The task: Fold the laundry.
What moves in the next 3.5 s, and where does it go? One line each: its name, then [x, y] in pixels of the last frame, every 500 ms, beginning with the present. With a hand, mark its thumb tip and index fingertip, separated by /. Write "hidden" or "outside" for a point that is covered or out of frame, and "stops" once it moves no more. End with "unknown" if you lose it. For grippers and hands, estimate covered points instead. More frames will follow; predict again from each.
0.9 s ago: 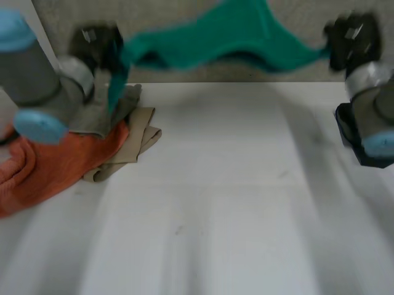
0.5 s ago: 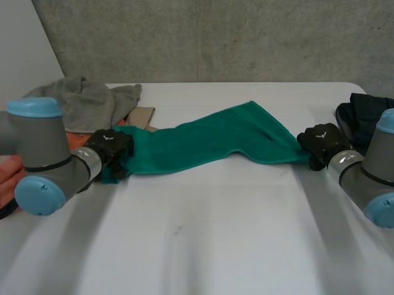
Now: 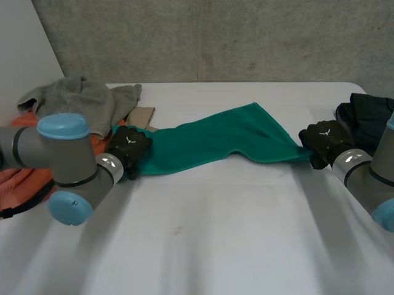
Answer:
green towel: [215, 142] [200, 126] [234, 169] [223, 34] [235, 93] [227, 132] [230, 148] [238, 186]
left robot hand: [133, 177]/[147, 151] [113, 78]/[111, 69] [124, 178]/[132, 165] outside [120, 97]/[123, 87] [120, 155]/[124, 143] [113, 177]/[119, 165] [102, 203]/[111, 192]
right robot hand: [316, 165]/[308, 150] [369, 103]/[359, 88] [338, 155]/[327, 143] outside [332, 100]/[326, 87] [331, 162]/[324, 148] [357, 174]/[346, 163] [379, 198]/[363, 185]

